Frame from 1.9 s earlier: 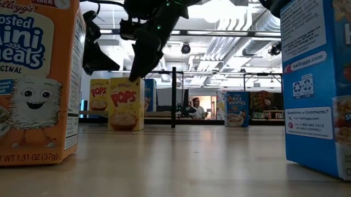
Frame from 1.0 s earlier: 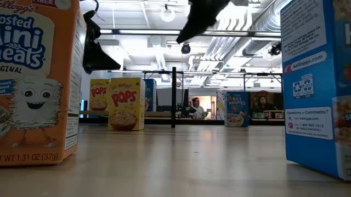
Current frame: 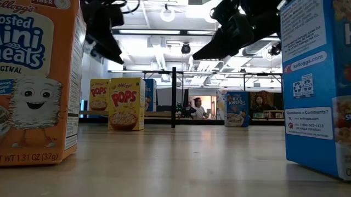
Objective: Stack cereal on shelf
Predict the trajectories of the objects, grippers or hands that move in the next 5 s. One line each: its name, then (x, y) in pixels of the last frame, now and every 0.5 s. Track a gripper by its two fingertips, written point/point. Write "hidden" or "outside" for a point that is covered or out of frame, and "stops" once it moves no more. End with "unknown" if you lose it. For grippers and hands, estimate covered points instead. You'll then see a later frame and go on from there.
yellow Pops cereal box: (127, 104) (127, 104) (127, 104) (126, 104) (106, 89) (94, 85) (93, 90) (93, 93) stops
robot's left gripper: (124, 63)/(121, 54) (140, 72)/(136, 65) (135, 87)/(129, 85) (135, 86)/(130, 85) (117, 73)/(111, 72) (99, 69)/(95, 70) (100, 78)/(96, 80) (99, 74)/(96, 77) (94, 67)/(93, 67) (108, 58)/(108, 58) (78, 42)/(74, 34)
robot's right gripper: (193, 57)/(193, 57) (201, 66)/(201, 66) (201, 66)/(201, 66) (201, 67)/(201, 67) (201, 68)/(201, 68) (201, 68)/(201, 68) (202, 69)/(202, 69) (202, 69)/(202, 69) (202, 69)/(202, 69) (201, 69)/(201, 69) (201, 62)/(201, 62)

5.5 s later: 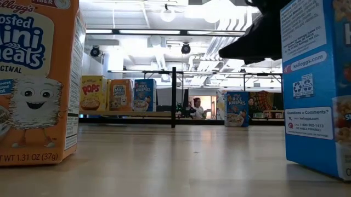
orange Mini-Wheats cereal box: (33, 78) (33, 78) (33, 78) (33, 78) (32, 77) (102, 56) (133, 60) (122, 79) (115, 91) (118, 92) (118, 93)
robot's left gripper: outside (44, 7)/outside (41, 17)/outside (34, 30)/outside (39, 28)/(10, 4) (109, 33)/(100, 27) (134, 46)/(130, 43) (121, 68)/(118, 68) (114, 77)/(112, 77) (118, 77)/(115, 79) (121, 72)/(118, 74)
robot's right gripper: (221, 54)/(221, 54) (243, 48)/(243, 48) (250, 44)/(250, 44) (250, 44)/(250, 44) (250, 44)/(250, 44) (251, 44)/(251, 44) (246, 47)/(246, 47) (218, 59)/(218, 59) (204, 58)/(204, 58) stops

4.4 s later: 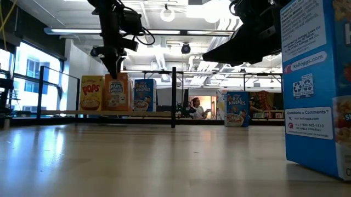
blue Rice Krispies cereal box: (236, 109) (236, 109) (236, 109) (236, 109) (236, 109) (236, 109) (236, 109) (236, 109) (235, 106) (232, 84) (208, 54)
robot's left gripper: (118, 78)/(115, 79) (119, 74)/(116, 76) (125, 66)/(124, 66) (137, 48)/(137, 47) (132, 46)/(132, 46) (125, 60)/(125, 60) stops
robot's right gripper: (204, 58)/(204, 58) (204, 57)/(204, 57) (204, 57)/(204, 57) (200, 55)/(200, 55) (200, 62)/(203, 65) (228, 78)/(229, 76) (235, 91)/(233, 88) (239, 102)/(238, 101) (238, 102)/(238, 102) (234, 75)/(234, 76) (210, 32)/(210, 40)

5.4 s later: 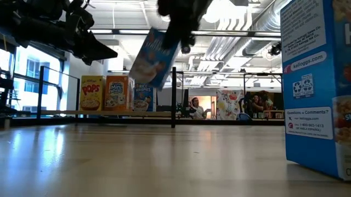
blue Rice Krispies cereal box: (155, 59) (135, 99) (131, 104) (131, 104) (131, 104) (131, 104) (131, 104) (130, 104) (136, 93) (140, 89) (141, 93)
robot's left gripper: (117, 54)/(117, 54) (116, 58)/(116, 58) (114, 61)/(114, 61) (114, 61)/(114, 61) (115, 59)/(115, 59) (124, 62)/(122, 58) (137, 77)/(131, 75) (134, 86)/(128, 85) (136, 83)/(131, 83) (142, 71)/(140, 72) (142, 80)/(140, 83)
robot's right gripper: (164, 49)/(166, 55) (143, 88)/(146, 90) (131, 84)/(137, 86) (147, 67)/(149, 67) (148, 72)/(148, 72) (177, 72)/(178, 72) (190, 69)/(190, 69) stops

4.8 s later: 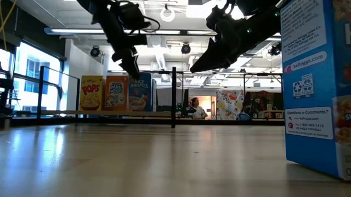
robot's left gripper: (140, 77)/(139, 79) (141, 79)/(139, 83) (143, 71)/(143, 74) (141, 76)/(141, 79) (141, 76)/(142, 80) (141, 76)/(142, 80) (140, 69)/(141, 73) (135, 72)/(134, 73) (135, 81)/(135, 81) stops
robot's right gripper: (190, 70)/(190, 71) (190, 70)/(190, 70) (190, 70)/(190, 70) (190, 70)/(190, 70) (190, 70)/(190, 70) (190, 69)/(190, 70) (190, 69)/(190, 69) (190, 69)/(190, 69) (190, 69)/(190, 69) (190, 69)/(190, 70) (185, 62)/(185, 63)

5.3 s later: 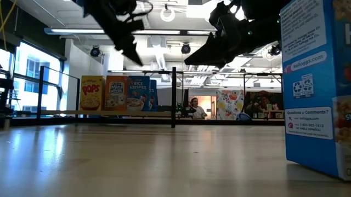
robot's left gripper: (142, 65)/(143, 65) (162, 72)/(162, 73) (157, 79)/(157, 80) (156, 76)/(156, 77) (160, 72)/(161, 72) (156, 80)/(156, 80) (156, 77)/(156, 77) (156, 54)/(156, 54) (137, 44)/(137, 44) (136, 45)/(136, 45) (135, 50)/(135, 50)
robot's right gripper: (185, 62)/(185, 63) (186, 65)/(186, 65) (187, 67)/(187, 68) (187, 68)/(187, 68) (187, 68)/(187, 68) (187, 68)/(187, 68) (187, 67)/(187, 68) (186, 67)/(186, 67) (208, 45)/(205, 52) outside outside/(324, 39)

